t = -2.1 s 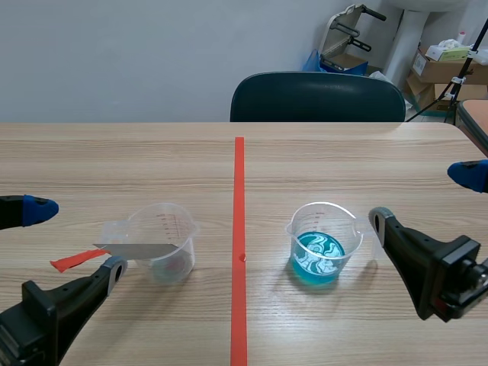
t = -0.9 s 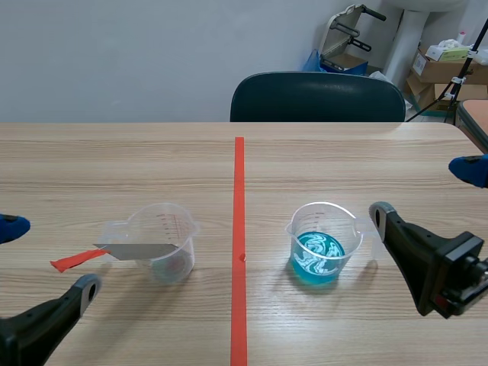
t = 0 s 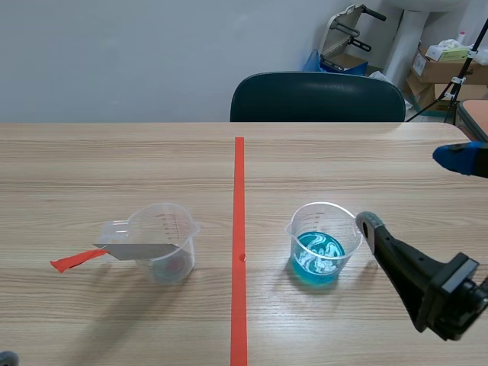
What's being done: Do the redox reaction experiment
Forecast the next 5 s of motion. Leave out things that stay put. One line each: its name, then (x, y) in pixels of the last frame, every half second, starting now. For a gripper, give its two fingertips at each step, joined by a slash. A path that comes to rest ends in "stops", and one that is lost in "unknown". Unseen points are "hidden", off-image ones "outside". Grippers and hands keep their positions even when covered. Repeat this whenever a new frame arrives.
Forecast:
metal strip with red tape tab: (122, 253) (122, 253) (122, 253) (122, 253) (122, 253) (122, 253) hidden hidden (120, 140) (112, 118) (104, 110)
robot's right gripper: (371, 215)/(443, 157) (311, 221)/(370, 142) (212, 232)/(260, 135) (130, 270)/(169, 169) (75, 285)/(108, 190) (70, 260)/(98, 191) (87, 221)/(88, 219) (82, 166)/(83, 164) (76, 77)/(78, 75) (65, 48)/(67, 46) (54, 19)/(55, 17)

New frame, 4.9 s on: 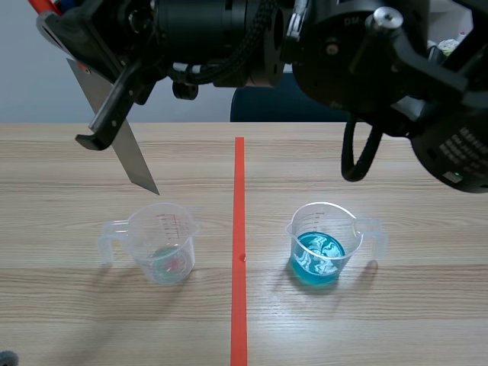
metal strip with red tape tab: (104, 110) (101, 113) (101, 113) (101, 113) (101, 113) (101, 113) (101, 113) (101, 113) (116, 110) (191, 103) (282, 116)
robot's right gripper: (54, 21)/(56, 19) (54, 20)/(56, 18) (54, 20)/(56, 18) (54, 20)/(56, 18) (54, 20)/(56, 18) (54, 19)/(56, 18) (54, 19)/(56, 18) (54, 19)/(56, 18) (59, 18)/(61, 16) (168, 23)/(169, 20) (291, 38)/(291, 35)

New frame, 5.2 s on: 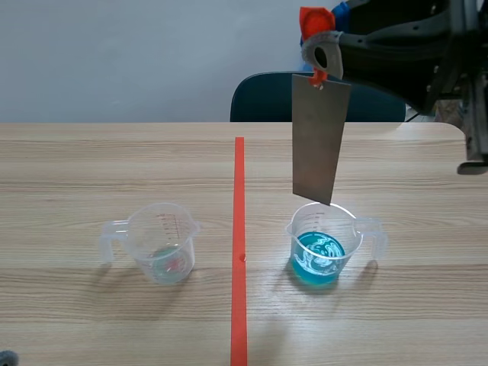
metal strip with red tape tab: (318, 120) (339, 134) (332, 142) (334, 138) stops
robot's right gripper: (314, 41)/(315, 39) (337, 60)/(337, 58) (331, 67)/(331, 65) stops

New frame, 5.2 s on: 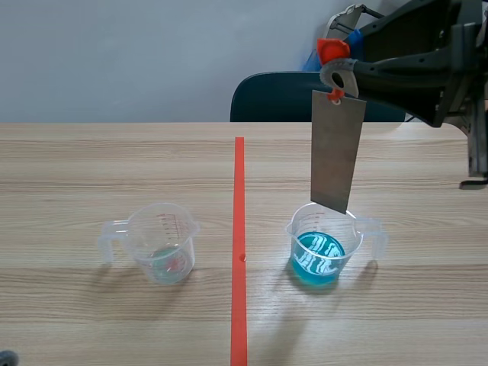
metal strip with red tape tab: (336, 136) (325, 144) (323, 144) (324, 141) (324, 142) (324, 144) (324, 145) (324, 144) (325, 141) (325, 138) (326, 136)
robot's left gripper: outside/(2, 351) outside/(37, 291) (105, 183)/(116, 188) (191, 204)/(191, 204) (245, 188)/(245, 188) (268, 217)/(268, 217) (270, 218)/(270, 218) (262, 213)/(262, 213) (229, 240)/(229, 240) (196, 232)/(226, 256) (185, 222)/(240, 267)
robot's right gripper: (332, 65)/(333, 62) (317, 80)/(317, 78) (313, 83)/(313, 80) (318, 73)/(318, 71) (318, 73)/(318, 71) (318, 73)/(318, 71) (317, 77)/(318, 74) (317, 77)/(318, 74) (317, 77)/(318, 74) (319, 73)/(319, 71) (320, 67)/(321, 65)

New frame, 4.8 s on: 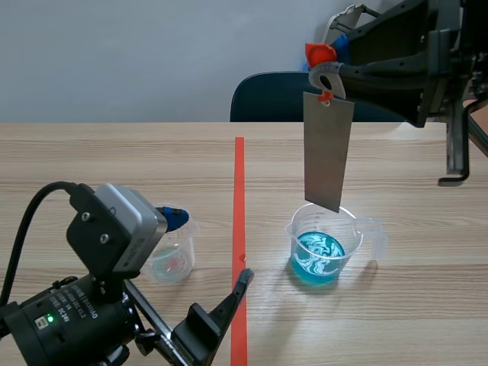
metal strip with red tape tab: (326, 136) (326, 136) (326, 136) (326, 136) (326, 136) (326, 136) (326, 137) (326, 137) (326, 138) (326, 150) (326, 178)
robot's right gripper: (320, 67)/(321, 65) (320, 67)/(321, 65) (320, 67)/(321, 65) (320, 67)/(321, 65) (320, 67)/(321, 65) (320, 67)/(321, 65) (320, 67)/(321, 65) (320, 67)/(321, 65) (320, 68)/(321, 65) (332, 95)/(332, 94) (334, 113)/(334, 111)

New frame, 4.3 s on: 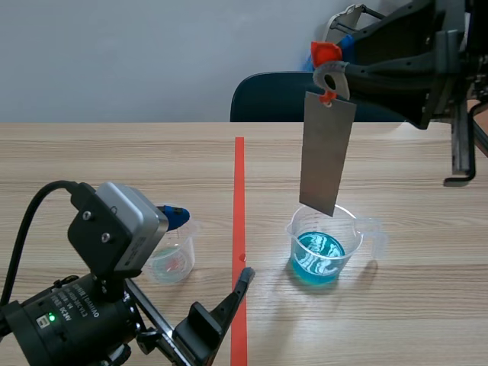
metal strip with red tape tab: (326, 138) (326, 167) (326, 196) (325, 215) (322, 220) stops
robot's right gripper: (326, 69)/(326, 67) (333, 106)/(334, 105) (329, 137)/(330, 136) (318, 176)/(318, 174) (315, 179)/(315, 178) stops

